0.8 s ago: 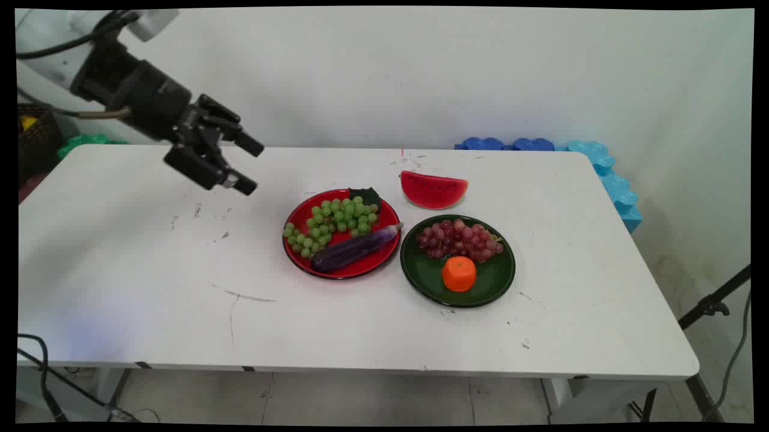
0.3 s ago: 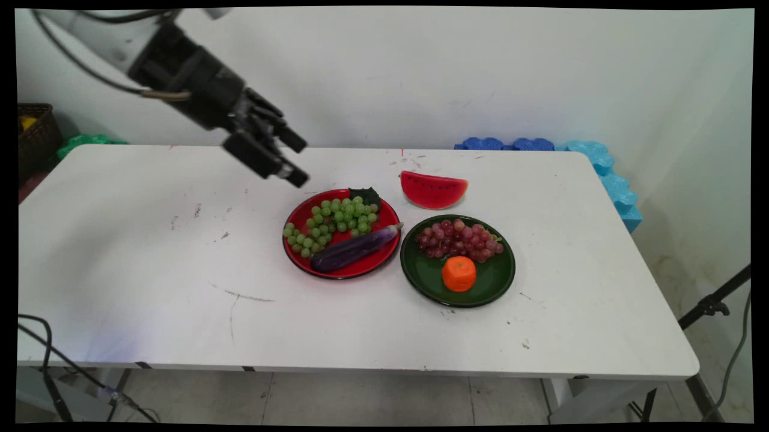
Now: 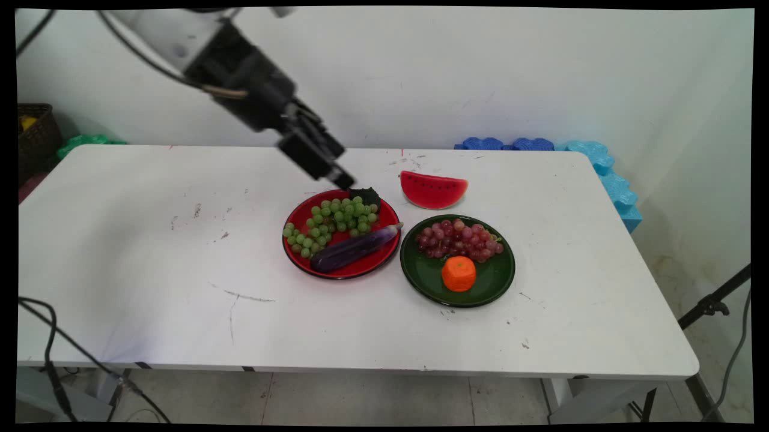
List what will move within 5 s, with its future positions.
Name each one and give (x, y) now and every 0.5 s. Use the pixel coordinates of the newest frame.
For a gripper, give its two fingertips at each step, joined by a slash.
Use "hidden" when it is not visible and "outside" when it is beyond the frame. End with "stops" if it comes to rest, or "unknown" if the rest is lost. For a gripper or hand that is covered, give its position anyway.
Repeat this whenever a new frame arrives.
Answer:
orange fruit: (459, 274) (459, 274) (459, 274) (459, 274) (459, 274) (459, 275) (462, 280) (462, 275) (432, 269) (391, 271) (381, 286)
black two-finger gripper: (351, 185)/(341, 152) (412, 224)/(398, 192) (447, 256)/(432, 222) (458, 276)/(442, 240) (468, 283)/(451, 249) (477, 289)/(457, 255) (480, 290)/(463, 265) (479, 281)/(463, 259) (447, 274)/(435, 252) (404, 277)/(397, 254) (393, 294)/(387, 270)

